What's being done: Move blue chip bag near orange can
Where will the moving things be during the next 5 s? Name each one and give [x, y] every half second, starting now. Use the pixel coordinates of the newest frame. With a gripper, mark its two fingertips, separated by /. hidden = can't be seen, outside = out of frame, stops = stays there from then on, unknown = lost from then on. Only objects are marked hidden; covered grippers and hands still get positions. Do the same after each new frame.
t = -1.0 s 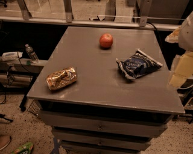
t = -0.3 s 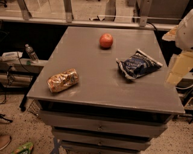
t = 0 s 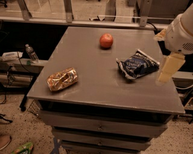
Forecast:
blue chip bag: [139, 65] [139, 65] [139, 65] [138, 66] [138, 65] [136, 63] [133, 58] [122, 57] [107, 59] [100, 65] [93, 69]
robot gripper: [159, 84]/[154, 38] [149, 84]/[142, 43] [142, 86]/[135, 47] [138, 80]/[134, 56] [137, 72]/[134, 59] [136, 65]/[133, 57] [133, 58]/[131, 51] [124, 56]/[120, 48] [112, 58]/[107, 50] [104, 64]/[98, 55] [99, 68]/[92, 60]

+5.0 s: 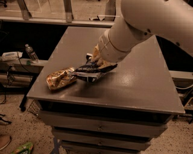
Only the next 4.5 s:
blue chip bag: [93, 69] [89, 72] [87, 74] [87, 74] [87, 76] [88, 78] stops
robot gripper: [99, 68]/[92, 60] [95, 71]/[88, 63] [92, 73]/[86, 65] [92, 73]/[86, 65] [92, 77]/[83, 63] [94, 84]/[80, 57] [100, 91]/[77, 47] [111, 91]/[89, 46] [135, 89]/[116, 39] [165, 81]/[151, 29]

